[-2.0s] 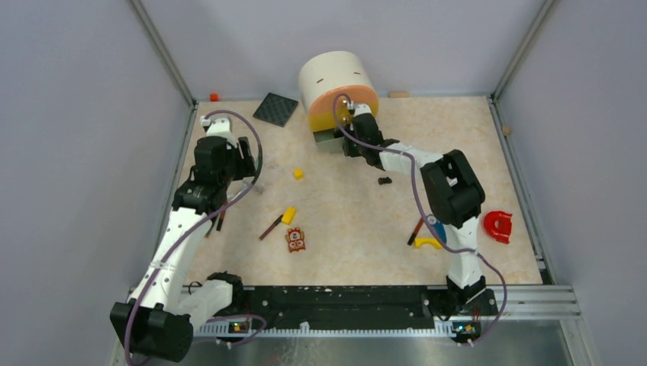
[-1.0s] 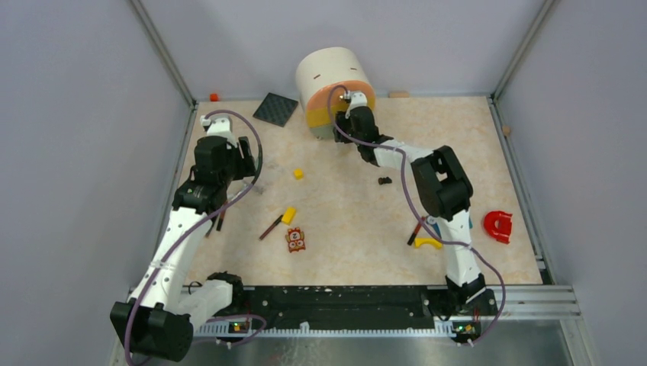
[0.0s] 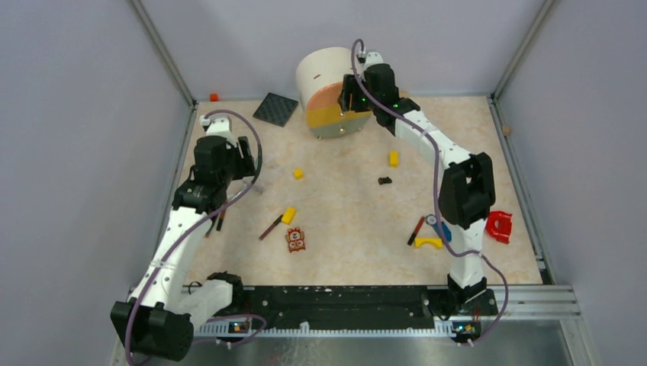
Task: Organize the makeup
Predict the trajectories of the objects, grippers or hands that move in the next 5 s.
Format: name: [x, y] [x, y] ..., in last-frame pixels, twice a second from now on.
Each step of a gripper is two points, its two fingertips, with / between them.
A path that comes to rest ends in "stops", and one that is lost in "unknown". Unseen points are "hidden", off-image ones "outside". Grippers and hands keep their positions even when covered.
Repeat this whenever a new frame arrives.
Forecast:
orange drawer: [338, 95] [338, 95] [338, 95] [338, 95] [338, 97] [342, 107] stops
robot's right gripper: [338, 101]/[354, 99] [333, 107]/[346, 105] [333, 106]/[344, 105] [334, 100]/[344, 99] [339, 99]/[342, 99] [348, 118]/[351, 118] [346, 127]/[352, 127] [376, 157]/[389, 159] [409, 212]/[422, 218] [410, 221]/[422, 225] [412, 222]/[413, 222]

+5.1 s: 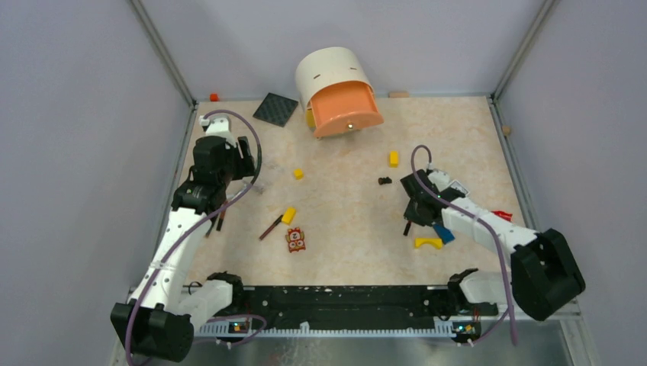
dark red lip gloss: [271, 226] [271, 226] [271, 226] [271, 226] [271, 226] [271, 226] [271, 226] [271, 226] [271, 226] [270, 225] [273, 193]
robot's left gripper: [230, 162]/[252, 159] [230, 162]/[252, 159] [230, 162]/[252, 159] [230, 162]/[252, 159] [230, 162]/[252, 159] [225, 162]/[247, 158] [197, 175]/[218, 163] [177, 179]/[199, 164] stops
robot's right gripper: [411, 217]/[413, 217] [392, 102]/[394, 101] [357, 72]/[357, 71] [340, 94]/[340, 93] [334, 96]/[336, 86] [335, 97]/[341, 82] [300, 189]/[296, 175] [280, 233]/[272, 222] [274, 234]/[267, 225] [271, 230]/[270, 229] [263, 200]/[262, 199]

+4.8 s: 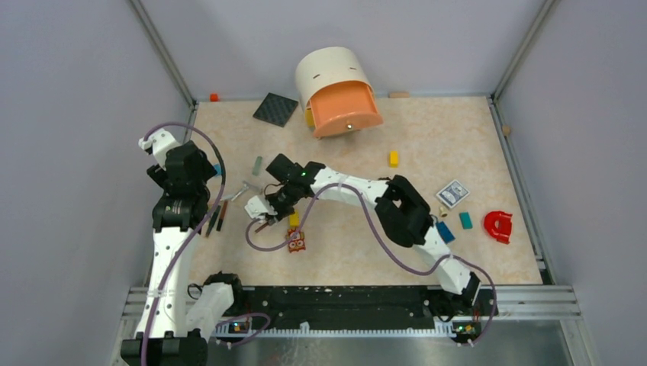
dark red lip gloss: [269, 222] [277, 164] hidden hidden hidden hidden hidden hidden hidden hidden hidden
robot's right gripper: [267, 224]/[267, 223] [293, 141]/[293, 140] [320, 103]/[319, 102] [339, 102]/[339, 93] [339, 94]/[340, 82] [292, 107]/[295, 93] [276, 183]/[276, 167] [273, 180]/[276, 165] [267, 168]/[280, 157] [270, 174]/[282, 164] [276, 174]/[277, 173]

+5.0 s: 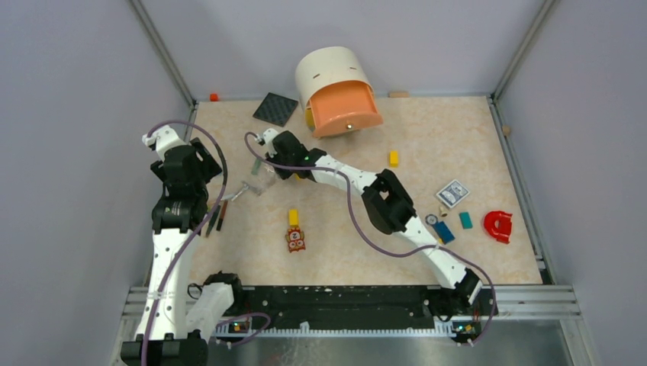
clear plastic packet with gray strip: [262, 179] [272, 184] [275, 183] [276, 183] [276, 183] [276, 183] [276, 183] [276, 183] [275, 184] [271, 187] [267, 140]
small green tube: [257, 166] [265, 166] [269, 167] stops
robot's right gripper: [276, 174]/[276, 173] [289, 180]/[289, 180] [284, 153]/[284, 153] [276, 165]/[297, 152] [286, 179]/[306, 179] [287, 183]/[304, 186] [282, 180]/[296, 185] [284, 177]/[294, 183] [288, 180]/[288, 180] [275, 177]/[275, 177] [271, 130]/[271, 130]

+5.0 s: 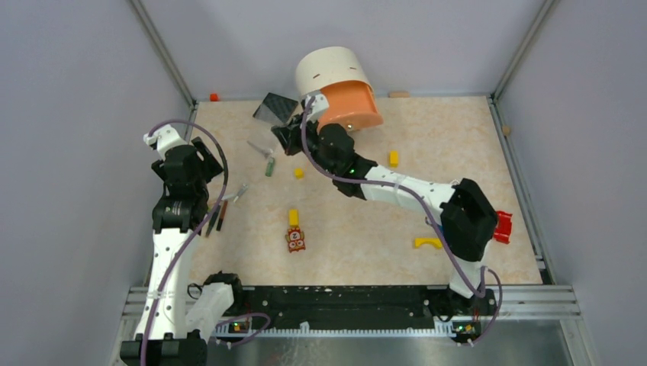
clear plastic packet with gray strip: [267, 136] [318, 86] [328, 94] [337, 101] hidden hidden hidden [339, 93] [339, 91] hidden hidden
robot's right gripper: [273, 127]/[273, 127] [310, 90]/[310, 90] [322, 103]/[322, 103] [335, 101]/[335, 101] [350, 96]/[350, 96] [361, 80]/[361, 80] [347, 81]/[347, 81] [328, 85]/[328, 85] [325, 90]/[325, 90] [338, 93]/[338, 93] [355, 93]/[358, 93]

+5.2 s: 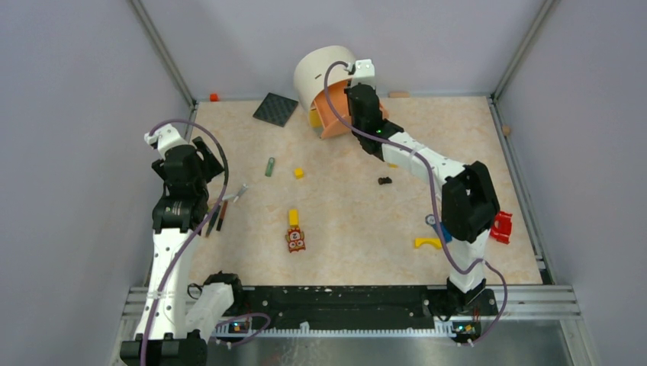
robot's left gripper: [184, 173]/[209, 158] [185, 172]/[209, 158] [185, 172]/[209, 158] [185, 172]/[210, 158] [185, 172]/[210, 158] [185, 172]/[210, 158] [185, 172]/[210, 158] [189, 172]/[215, 159] [225, 173]/[248, 165] [250, 166]/[270, 160] [258, 166]/[270, 163]
robot's right gripper: [358, 94]/[363, 93] [342, 87]/[358, 85] [346, 81]/[359, 79] [354, 80]/[358, 80] [344, 91]/[345, 91] [339, 95]/[340, 95] [338, 90]/[339, 90] [342, 77]/[343, 77] [335, 156]/[336, 155] [355, 180]/[356, 179] [365, 187]/[367, 187]

